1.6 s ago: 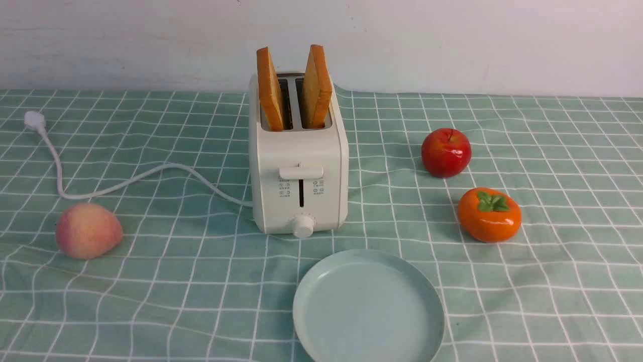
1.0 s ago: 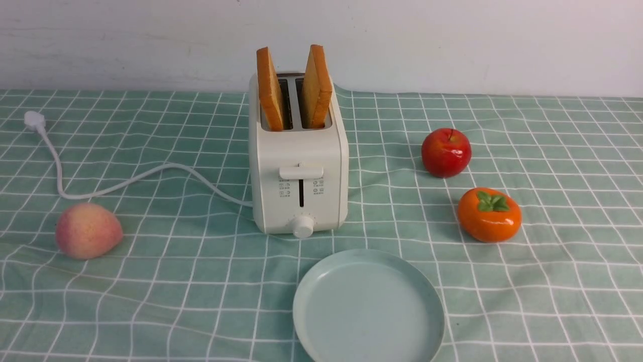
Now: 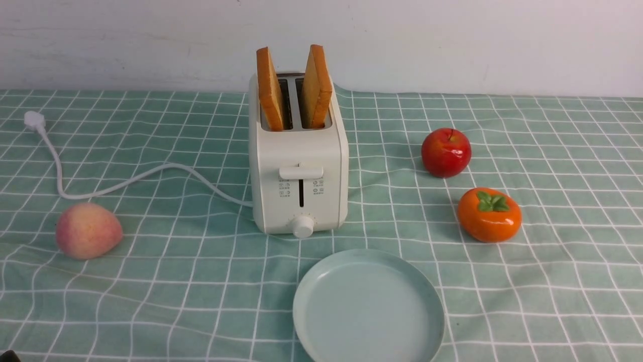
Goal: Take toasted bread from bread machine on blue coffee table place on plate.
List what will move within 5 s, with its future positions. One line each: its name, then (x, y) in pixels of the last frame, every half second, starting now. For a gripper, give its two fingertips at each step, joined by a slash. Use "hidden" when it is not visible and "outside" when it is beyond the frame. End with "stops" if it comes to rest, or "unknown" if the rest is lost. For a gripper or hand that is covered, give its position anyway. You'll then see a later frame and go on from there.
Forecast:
toasted bread slice: (318, 93) (318, 93) (318, 93) (318, 93) (318, 93) (324, 75) (369, 43) (453, 229) (361, 299) (376, 307) (369, 311)
toasted bread slice: (269, 94) (269, 94) (269, 94) (269, 94) (269, 94) (269, 94) (269, 94) (269, 94) (269, 94) (269, 94) (269, 78)
robot's left gripper: outside outside outside (38, 281)/(66, 270) (115, 272)/(141, 269) (113, 281)/(139, 278) (113, 281)/(139, 278) (156, 217)/(178, 207) (157, 221)/(179, 210) (188, 135)/(249, 126) (238, 72)/(285, 65)
robot's right gripper: outside outside outside (541, 101)/(564, 106) (325, 61)/(355, 64) (303, 81)/(326, 81) outside (454, 171)/(460, 170) (377, 259)/(386, 264) (427, 173)/(456, 188) (563, 228)/(603, 217)

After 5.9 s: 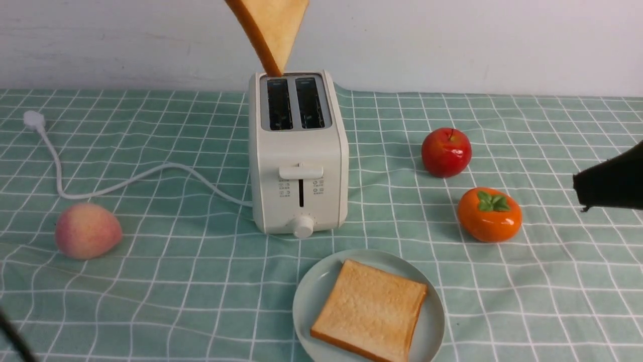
toasted bread slice: (268, 12) (398, 188) (358, 297) (340, 299) stops
robot's left gripper: outside (363, 203)/(368, 202) (332, 280)/(343, 276) (254, 256)/(300, 242) (129, 306)/(158, 298) outside outside (3, 260)/(3, 260) outside outside outside
robot's right gripper: (576, 189)/(602, 181) (576, 175)/(598, 169) (576, 172)/(597, 167) (612, 227)/(635, 219) outside outside outside stops

